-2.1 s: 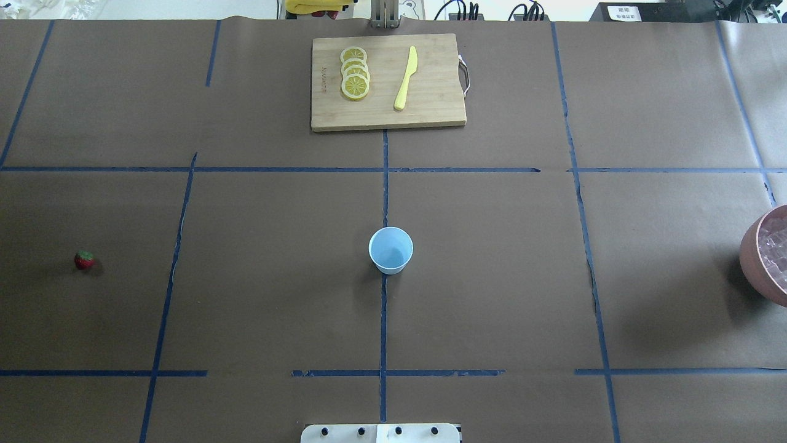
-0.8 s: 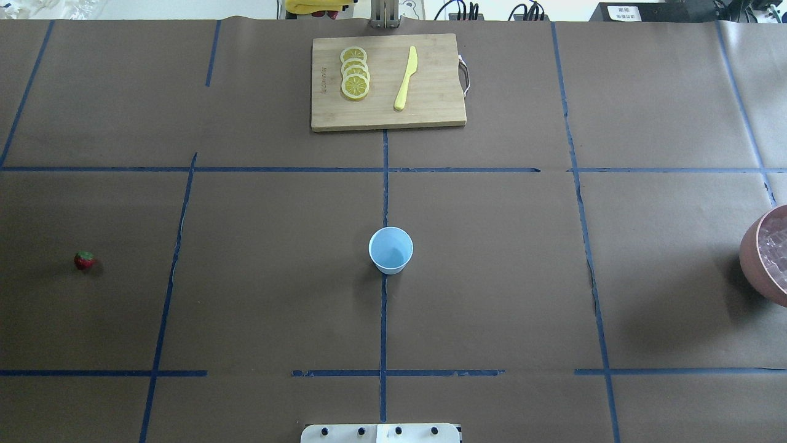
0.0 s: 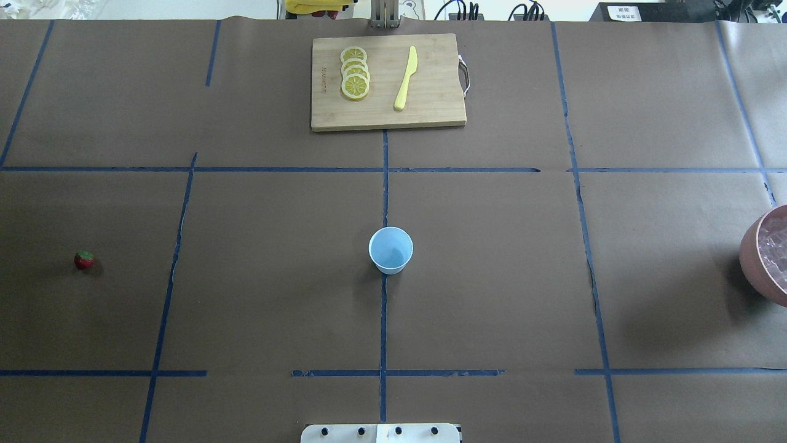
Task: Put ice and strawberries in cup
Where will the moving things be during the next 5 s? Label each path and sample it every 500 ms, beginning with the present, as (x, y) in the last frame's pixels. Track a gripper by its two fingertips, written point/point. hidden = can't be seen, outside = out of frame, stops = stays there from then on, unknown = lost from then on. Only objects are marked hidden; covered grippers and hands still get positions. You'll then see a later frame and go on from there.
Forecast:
clear ice cube: hidden hidden hidden hidden hidden hidden hidden hidden hidden (649, 161) (504, 172)
robot's right gripper: outside outside outside outside outside outside outside outside (777, 185)/outside (653, 162)/(664, 160) (510, 182)/(522, 181)

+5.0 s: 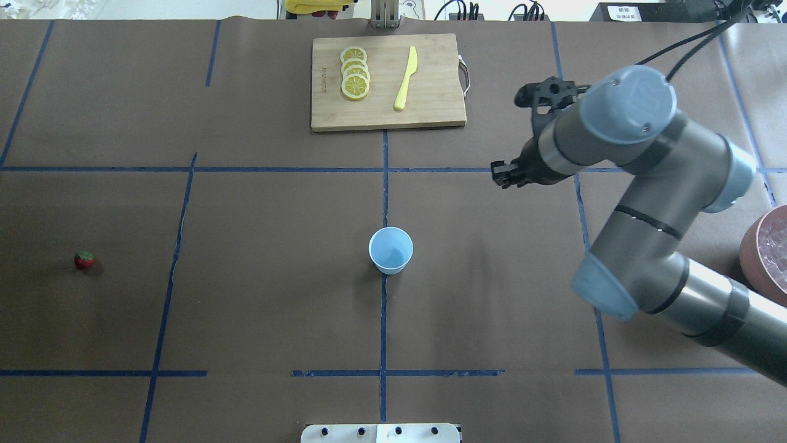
clear ice cube: (498, 172) hidden hidden hidden (391, 260) stops
robot's right gripper: (505, 183)/(517, 182) (401, 223)/(414, 223) (381, 242)/(394, 242) (372, 244)/(411, 243) (375, 227)/(426, 227) (470, 200)/(521, 193) (618, 207)/(665, 189) (758, 237)/outside outside outside outside

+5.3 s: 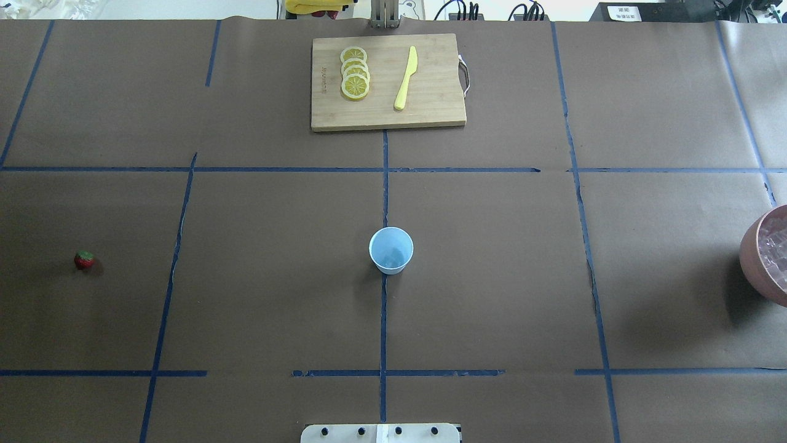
clear ice cube: hidden hidden hidden hidden hidden hidden hidden (767, 209) (651, 196) (524, 199) (435, 213)
robot's right gripper: outside outside outside outside outside outside outside (769, 218)/(778, 210) (674, 180)/(688, 179) (518, 196)/(533, 197) (408, 214)/(423, 217)

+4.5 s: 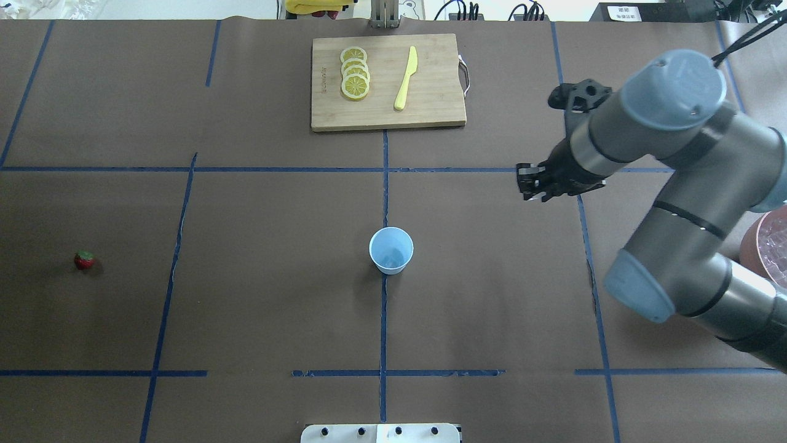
clear ice cube: (532, 198) (435, 213) hidden hidden (393, 256) stops
robot's right gripper: (528, 195)/(542, 196) (413, 213)/(428, 215) (380, 231)/(395, 233) (375, 236)/(403, 240) (372, 225)/(423, 230) (466, 207)/(518, 203) (592, 213)/(640, 204) (732, 238)/(780, 223) outside outside outside

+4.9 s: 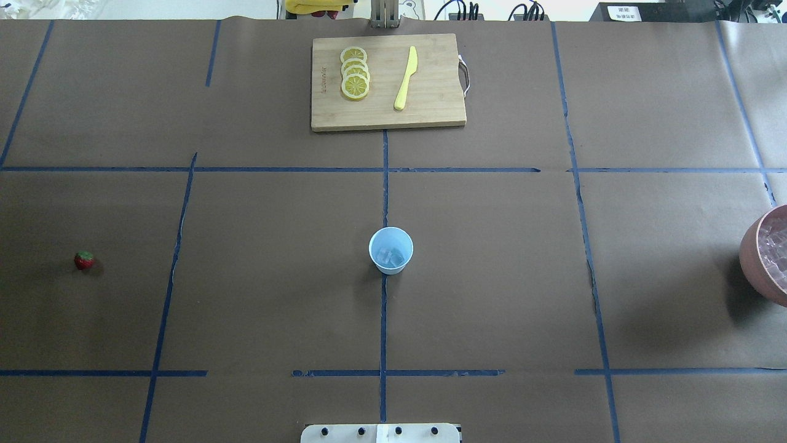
clear ice cube: hidden hidden hidden hidden hidden hidden (733, 201) (607, 172) (459, 194) hidden hidden
robot's right gripper: outside outside outside outside outside outside (747, 197)/(757, 194) (603, 180)/(614, 179) (452, 194)/(464, 195) (389, 219)/(401, 220) (393, 231)/(405, 233)

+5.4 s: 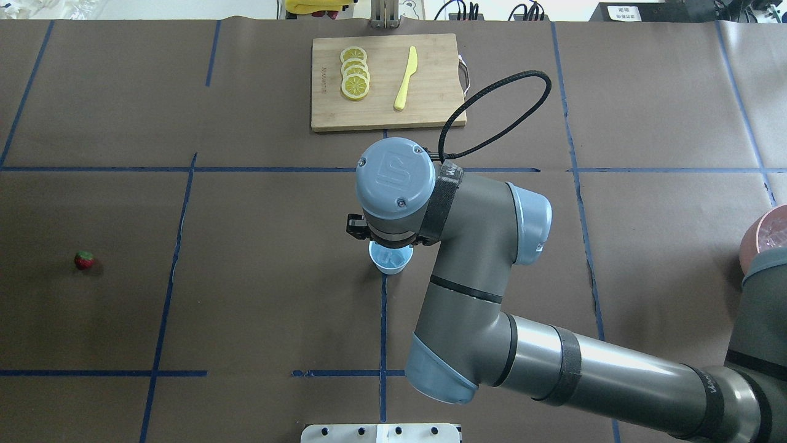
robot's left gripper: outside outside outside outside outside outside outside outside/(45, 213) (40, 248)/(86, 254) (48, 260)/(92, 265) (58, 267)/(101, 271)
robot's right gripper: (381, 238)/(410, 240) (365, 238)/(416, 243) (360, 234)/(411, 239) (421, 167)/(473, 168) (576, 104)/(625, 96) (763, 115)/outside outside outside stops

